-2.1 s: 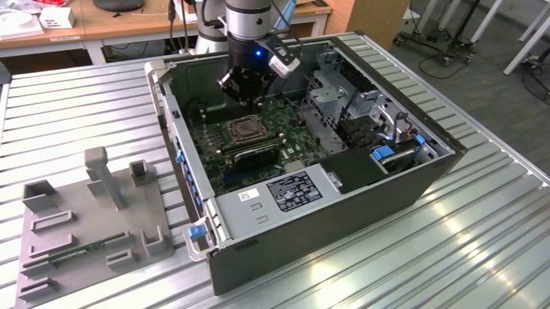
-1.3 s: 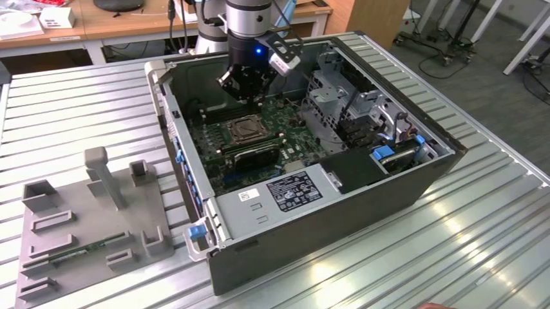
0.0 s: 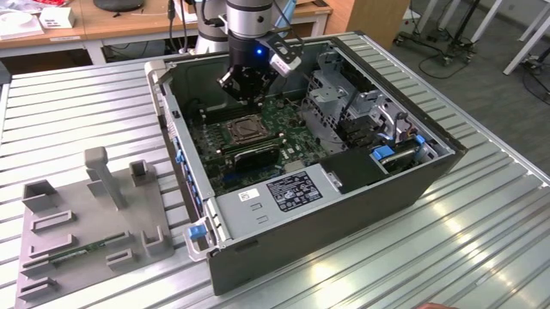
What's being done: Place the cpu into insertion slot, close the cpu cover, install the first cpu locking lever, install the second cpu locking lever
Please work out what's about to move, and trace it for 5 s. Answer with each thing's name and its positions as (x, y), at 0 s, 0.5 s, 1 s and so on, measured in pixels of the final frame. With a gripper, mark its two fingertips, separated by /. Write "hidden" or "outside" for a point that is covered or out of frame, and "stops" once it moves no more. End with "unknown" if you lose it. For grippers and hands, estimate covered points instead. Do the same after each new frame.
gripper: (250, 113)/(250, 113) (250, 113)/(250, 113) (250, 113)/(250, 113) (251, 114)/(250, 114) (252, 116)/(252, 116) (254, 119)/(254, 119) (255, 121)/(255, 122) (253, 123)/(253, 123) (251, 126)/(251, 126) (248, 128)/(248, 128) (246, 131)/(246, 131)

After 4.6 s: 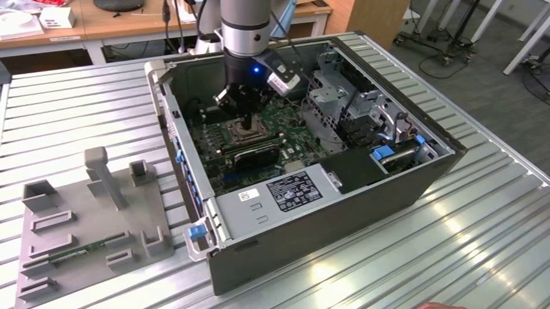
gripper: (248, 129)/(247, 129) (246, 131)/(245, 131) (244, 133)/(244, 133) (243, 135)/(243, 135) (242, 136)/(242, 137) (241, 137)/(240, 137) (239, 138)/(239, 138) stops

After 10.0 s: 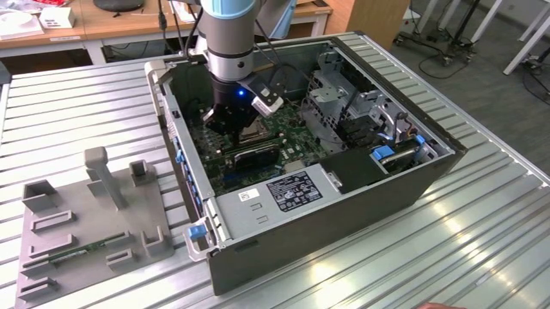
gripper: (236, 143)/(236, 144) (236, 143)/(235, 143) (235, 142)/(235, 142) (235, 141)/(235, 142) (235, 141)/(235, 141) (235, 139)/(234, 139) (234, 135)/(234, 135) (234, 132)/(234, 132) (234, 128)/(234, 128) (235, 125)/(234, 125) (238, 124)/(237, 125)

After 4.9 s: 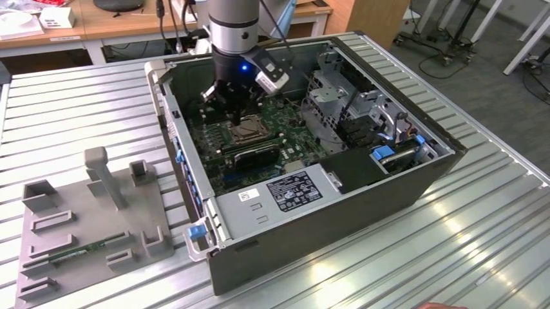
gripper: (237, 125)/(237, 125) (241, 124)/(241, 124) (244, 123)/(243, 123) (244, 124)/(244, 124) (245, 126)/(245, 126) (245, 127)/(245, 127) (245, 130)/(245, 130) (244, 133)/(244, 133) (241, 136)/(241, 136) stops

